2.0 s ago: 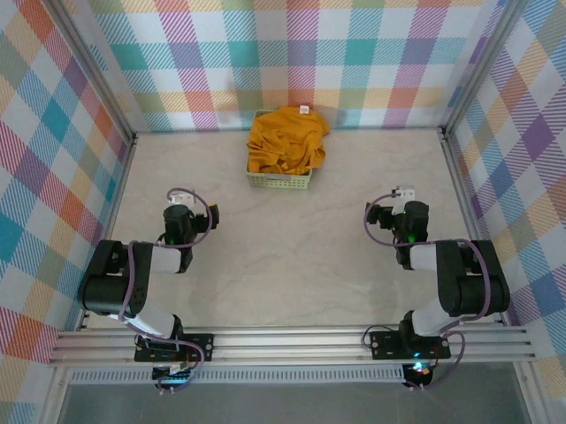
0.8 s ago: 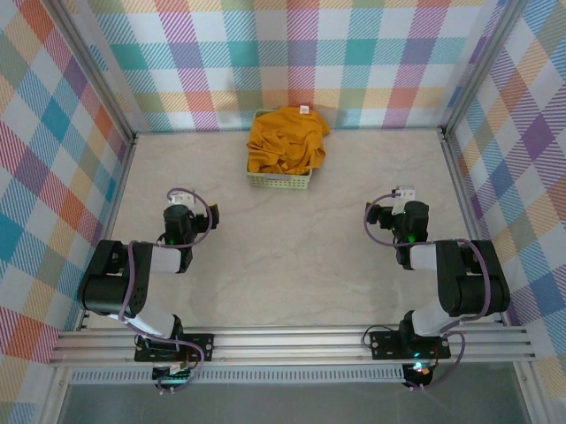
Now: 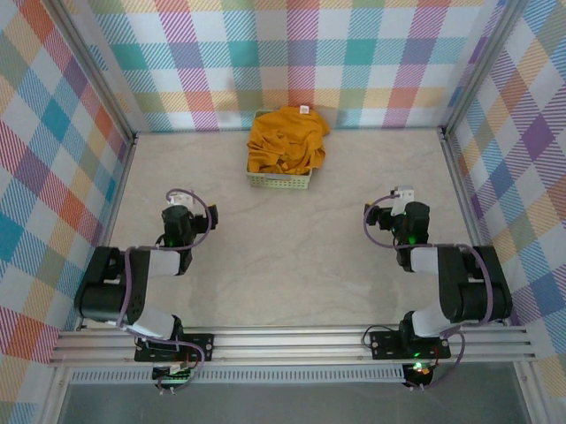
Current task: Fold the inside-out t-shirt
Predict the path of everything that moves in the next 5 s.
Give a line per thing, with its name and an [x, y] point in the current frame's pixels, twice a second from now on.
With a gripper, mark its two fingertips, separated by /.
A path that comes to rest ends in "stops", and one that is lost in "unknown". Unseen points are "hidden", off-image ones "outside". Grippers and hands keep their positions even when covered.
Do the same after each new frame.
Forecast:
orange t-shirt: [287, 141] [287, 141] [287, 141] [287, 141] [288, 141] [306, 145] [361, 154] [402, 156] [375, 131] [322, 155] [318, 197]
light green plastic basket: [280, 150] [280, 150] [280, 150] [280, 150] [280, 150] [300, 153] [356, 160] [397, 162] [394, 165] [394, 165] [401, 162]
robot's left gripper: [180, 208]/[209, 206] [162, 195]/[193, 182] [172, 216]/[201, 202] [178, 224]/[206, 212] [178, 222]/[206, 210] [177, 223]/[205, 210] [174, 225]/[202, 212] [174, 229]/[202, 215] stops
robot's right gripper: [371, 203]/[399, 201] [372, 168]/[403, 167] [313, 155]/[339, 155] [272, 149]/[298, 148] [271, 152]/[294, 153] [303, 162]/[304, 162] [368, 169]/[369, 170] [408, 146]/[409, 147] [383, 100]/[385, 101] [335, 116]/[337, 115] [354, 180]/[355, 180]

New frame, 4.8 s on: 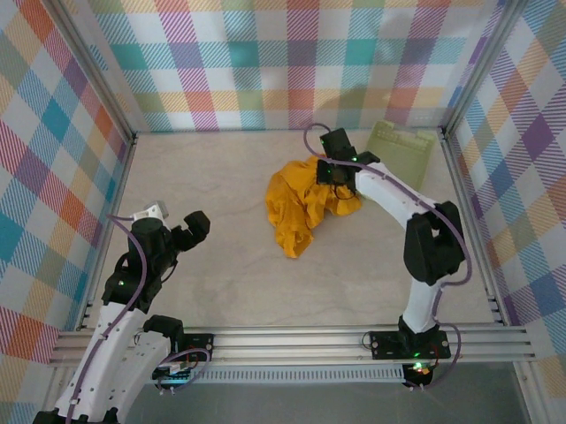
orange t-shirt: [307, 197] [333, 196] [303, 201] [281, 205] [292, 207] [303, 208] [301, 222] [291, 233] [285, 241] [284, 239] [283, 234]
light green plastic basket: [394, 165] [413, 158] stops
robot's left gripper: [175, 230]/[201, 215] [177, 230]/[203, 216] [196, 234]/[223, 221] [224, 240]/[254, 238] [253, 246]/[275, 248] [265, 236]/[266, 236] [229, 209]/[230, 209] [211, 237]/[211, 237] [211, 239]/[212, 238] [210, 239]/[211, 238] [189, 225]/[190, 224]
robot's right gripper: [328, 172]/[329, 172] [374, 180]/[375, 181] [311, 157]/[313, 157] [305, 171]/[306, 171] [311, 177]/[315, 177] [327, 180]/[329, 180] [337, 178]/[344, 177] [325, 210]/[344, 206] [320, 237]/[334, 234] [324, 239]/[327, 238] [354, 208]/[355, 208]

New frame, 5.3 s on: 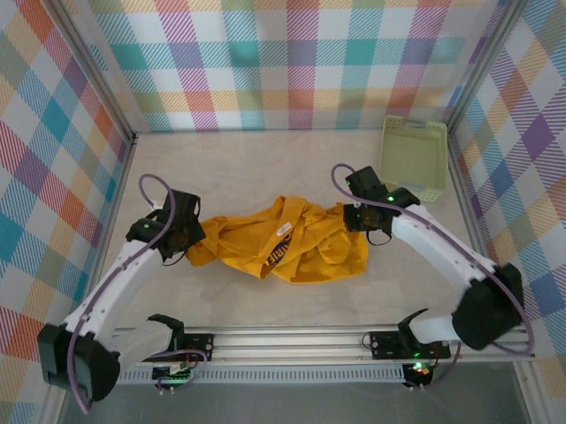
orange t-shirt: [283, 241] [279, 241] [279, 241] [284, 238] [288, 234] [286, 241] [285, 247] [285, 247] [299, 244] [294, 251] [293, 205]
robot's left gripper: [187, 233]/[188, 233] [188, 238]/[189, 237] [192, 238]/[193, 238] [171, 180]/[172, 180] [171, 186]/[172, 185] [176, 251]/[191, 240] [212, 252]/[233, 248] [219, 254]/[227, 252] [175, 225]/[176, 225] [175, 241]/[176, 241] [139, 182]/[140, 181]
robot's right gripper: [350, 220]/[359, 220] [329, 233]/[346, 230] [330, 227]/[339, 227] [366, 154]/[367, 154] [381, 166]/[382, 166] [370, 237]/[371, 237] [368, 233]/[369, 233] [374, 227]/[375, 227] [410, 212]/[411, 212] [392, 218]/[393, 219] [434, 160]/[435, 160]

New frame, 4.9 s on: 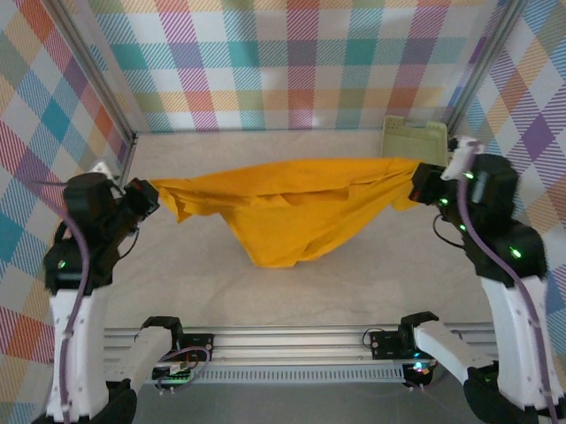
orange t-shirt: [288, 201] [310, 221] [294, 256] [288, 258] [288, 258] [286, 254] [282, 243] [279, 233] [282, 227] stops
robot's left gripper: [150, 187]/[150, 186] [96, 183]/[97, 183] [168, 172]/[169, 171] [173, 184]/[191, 172] [242, 205]/[264, 205] [249, 204]/[253, 204] [227, 162]/[228, 162] [224, 157]/[224, 156] [222, 148]/[233, 145] [204, 195]/[227, 190] [206, 260]/[232, 257]
robot's right gripper: [419, 166]/[420, 166] [495, 154]/[496, 154] [379, 137]/[380, 137] [343, 151]/[359, 153] [332, 186]/[348, 188] [334, 193]/[350, 196] [326, 196]/[340, 197] [320, 190]/[331, 191] [331, 172]/[345, 175] [312, 221]/[330, 217] [309, 295]/[323, 283]

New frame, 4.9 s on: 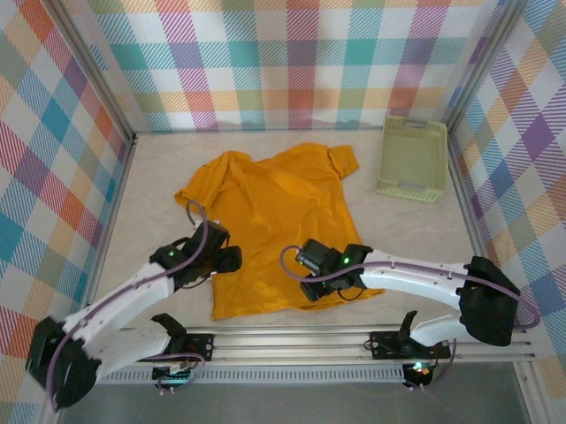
robot's left gripper: [209, 257]/[234, 255] [206, 262]/[233, 257] [208, 261]/[235, 257] [214, 263]/[241, 260] [223, 264]/[249, 264] [261, 263]/[288, 276] [275, 262]/[289, 269] [283, 255]/[285, 256] [281, 239]/[282, 239] [282, 235]/[283, 236] [279, 230]/[280, 231]
robot's right gripper: [310, 288]/[325, 277] [308, 307]/[322, 294] [309, 302]/[322, 291] [308, 295]/[315, 288] [311, 284]/[312, 284] [309, 267]/[310, 267] [310, 258]/[310, 258] [307, 272]/[316, 266] [290, 296]/[298, 289] [284, 285]/[292, 278] [279, 265]/[290, 257]

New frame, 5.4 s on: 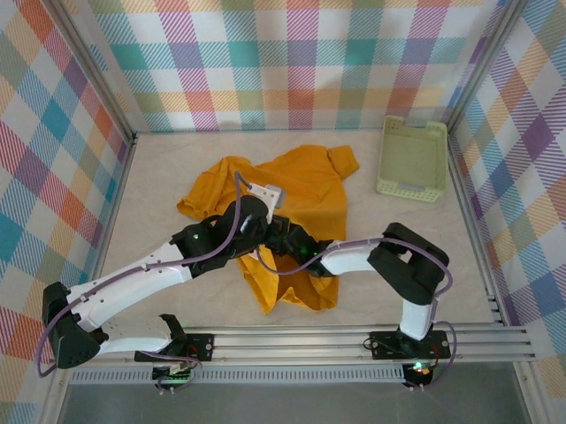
orange t-shirt: [277, 219] [284, 214] [284, 204] [283, 196] [281, 204] [270, 221] [275, 229] [278, 239] [280, 249] [281, 254] [281, 254]
robot's left gripper: [286, 220]/[287, 220] [293, 203]/[294, 203] [289, 199]/[290, 200] [292, 187]/[293, 188] [270, 164]/[271, 164] [223, 144]/[224, 143] [210, 185]/[211, 185] [206, 210]/[207, 210] [221, 206]/[242, 203] [272, 240]/[289, 244] [286, 234]/[286, 234]
robot's right gripper: [272, 233]/[288, 226] [261, 205]/[284, 201] [269, 197]/[297, 200] [268, 192]/[294, 195] [285, 203]/[286, 203] [274, 223]/[274, 223] [277, 217]/[277, 217] [291, 209]/[292, 208] [308, 220]/[308, 220] stops

